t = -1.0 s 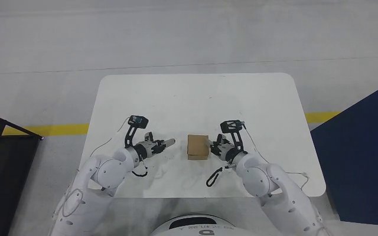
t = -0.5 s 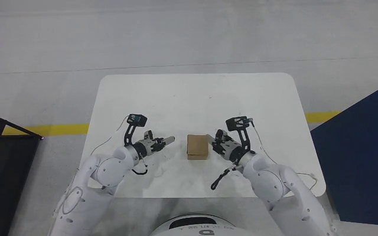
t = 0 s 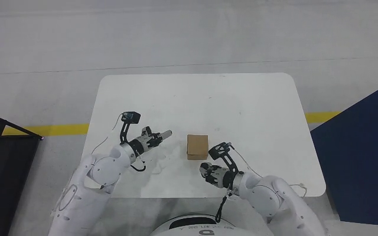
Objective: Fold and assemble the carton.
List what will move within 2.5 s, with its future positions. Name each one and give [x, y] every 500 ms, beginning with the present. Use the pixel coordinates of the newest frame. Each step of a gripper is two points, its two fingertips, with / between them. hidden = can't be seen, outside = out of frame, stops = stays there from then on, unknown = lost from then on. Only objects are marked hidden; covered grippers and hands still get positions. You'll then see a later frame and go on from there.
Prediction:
small brown cardboard carton: [197, 147] [198, 140] [200, 139] [203, 141] [210, 150] [213, 153]
robot's left gripper: [150, 131]/[173, 133] [147, 131]/[170, 132] [145, 123]/[174, 125] [169, 116]/[197, 126] [182, 125]/[208, 138] [163, 93]/[192, 100]
robot's right gripper: [198, 169]/[199, 169] [201, 162]/[202, 162] [222, 133]/[223, 133] [249, 131]/[249, 131] [251, 133]/[251, 133] [259, 125]/[259, 125]

